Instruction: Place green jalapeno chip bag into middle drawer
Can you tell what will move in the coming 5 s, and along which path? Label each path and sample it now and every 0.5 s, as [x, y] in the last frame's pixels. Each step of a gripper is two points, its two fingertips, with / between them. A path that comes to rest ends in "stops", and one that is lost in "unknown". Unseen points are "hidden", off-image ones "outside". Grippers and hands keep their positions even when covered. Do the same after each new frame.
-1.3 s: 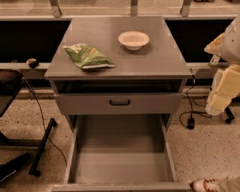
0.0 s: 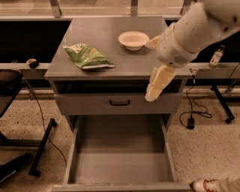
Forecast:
green jalapeno chip bag: [87, 57] [87, 57] [87, 57] [87, 57] [87, 57] [87, 57] [86, 56] [85, 56] [90, 59] [99, 65] [115, 68]
robot gripper: [145, 45]/[149, 99] [138, 40]/[142, 95] [130, 35]/[133, 88] [117, 30]/[118, 80] [108, 32]/[107, 76] [101, 38]/[98, 73] [92, 45]/[90, 68] [83, 52]/[81, 62] [84, 54]/[83, 61] [91, 54]/[90, 60] [106, 51]/[105, 59]

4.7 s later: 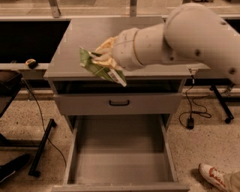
green jalapeno chip bag: [102, 66] [114, 70] [115, 88] [117, 107] [119, 115] [119, 124] [117, 130] [117, 135] [120, 142] [121, 143] [121, 144]
robot gripper: [94, 54]/[92, 60] [106, 51]/[105, 59] [108, 70]/[107, 77] [110, 92]/[111, 97] [113, 101]/[113, 105] [116, 110]/[115, 114] [115, 118]/[115, 122] [116, 123]/[115, 127] [120, 131]/[119, 135] [121, 136]/[120, 140] [121, 137]/[120, 141]

